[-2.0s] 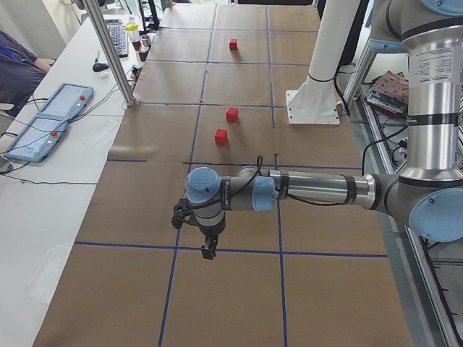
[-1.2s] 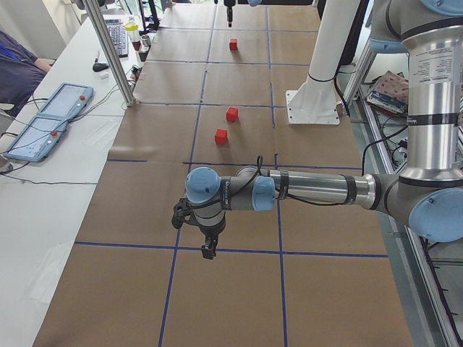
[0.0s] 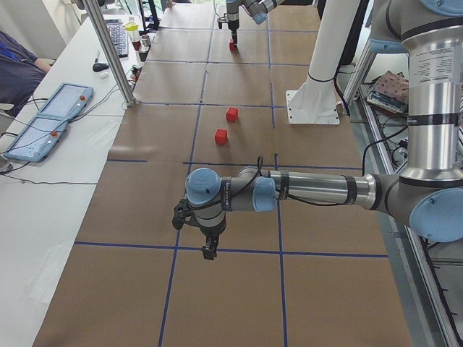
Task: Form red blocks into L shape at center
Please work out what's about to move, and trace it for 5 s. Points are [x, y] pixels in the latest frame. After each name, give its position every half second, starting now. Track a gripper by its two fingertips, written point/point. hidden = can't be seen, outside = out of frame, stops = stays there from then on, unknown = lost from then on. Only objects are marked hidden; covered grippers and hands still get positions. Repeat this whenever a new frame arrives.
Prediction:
red cube: [233, 44] [229, 47] [226, 50] [224, 58] [227, 80] [229, 101] stops
robot's left gripper: [214, 254]/[221, 229] [214, 254]/[221, 229] [213, 254]/[221, 229] [213, 254]/[221, 229] [214, 255]/[221, 229] [214, 256]/[221, 230] [215, 256]/[222, 231] [215, 256]/[222, 231] [214, 256]/[221, 230] [202, 245]/[211, 221] [183, 220]/[196, 198]
robot's right gripper: [235, 50]/[234, 43] [234, 52]/[233, 46] [230, 51]/[229, 47] [225, 65]/[225, 60] [226, 91]/[227, 85] [230, 108]/[231, 102] [231, 110]/[233, 104] [231, 110]/[232, 103] [220, 99]/[222, 89] [198, 63]/[199, 55] [197, 28]/[195, 20]

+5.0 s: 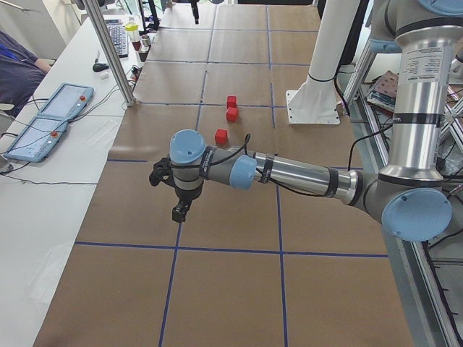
red cube: [232, 114] hidden [232, 114] [232, 114] [232, 114] [232, 114] [232, 114] [224, 111] [217, 108] [216, 105] [220, 101]
robot's left gripper: [183, 220]/[196, 198] [192, 179]/[202, 159] [211, 135]/[216, 119] [227, 117]/[230, 103] [231, 116]/[233, 103] [231, 117]/[232, 106] [231, 120]/[232, 111] [229, 120]/[230, 113] [216, 117]/[217, 110] [214, 108]/[215, 102] [219, 107]/[221, 101]
robot's right gripper: [197, 28]/[195, 20] [220, 7]/[217, 1] [233, 5]/outside stops

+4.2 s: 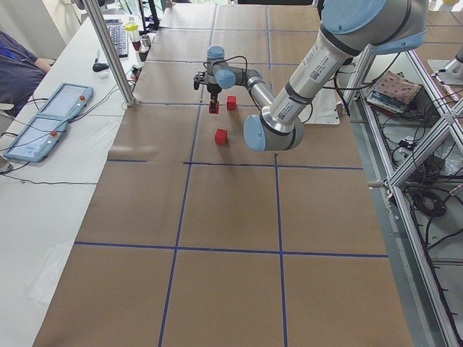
red cube: [214, 107] [218, 104] [220, 101] [221, 102] [222, 102] [223, 103] [223, 103] [223, 103] [223, 103] [223, 103] hidden
robot's left gripper: [213, 113]/[214, 106] [216, 108]/[217, 101] [220, 107]/[221, 101] [221, 107]/[222, 101] [222, 108]/[223, 102] [222, 108]/[223, 102] [222, 107]/[223, 101] [222, 108]/[223, 101] [222, 108]/[224, 100] [215, 106]/[218, 95] [208, 124]/[212, 112]

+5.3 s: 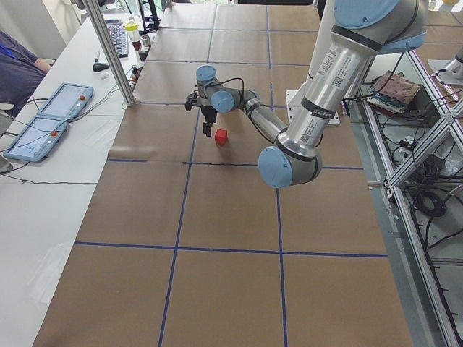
red cube: [221, 137] [221, 137] [221, 137] [221, 136] [221, 134] [221, 133] [221, 132] [217, 122] [216, 115] [217, 110] [218, 109]
robot's left gripper: [209, 136]/[214, 124] [214, 140]/[219, 127] [222, 140]/[226, 128] [222, 142]/[226, 131] [222, 140]/[225, 131] [220, 139]/[223, 129] [219, 138]/[221, 130] [215, 130]/[216, 122] [217, 121]/[214, 114] [220, 115]/[212, 110] [220, 110]/[210, 109]

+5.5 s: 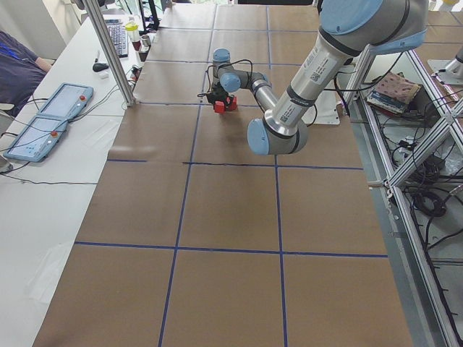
robot's left gripper: [225, 111]/[215, 110] [227, 111]/[218, 110] [226, 111]/[217, 109] [226, 112]/[217, 110] [226, 112]/[216, 111] [226, 112]/[216, 110] [227, 111]/[214, 108] [228, 103]/[213, 98] [231, 110]/[222, 98] [213, 141]/[216, 127] [202, 197]/[211, 177]

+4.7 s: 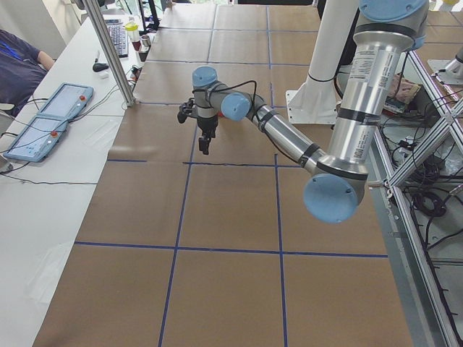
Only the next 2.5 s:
robot's left gripper: [206, 156]/[212, 140] [207, 215]/[215, 193] [220, 238]/[226, 213] [220, 238]/[226, 214] [219, 242]/[225, 217] [219, 242]/[225, 217]

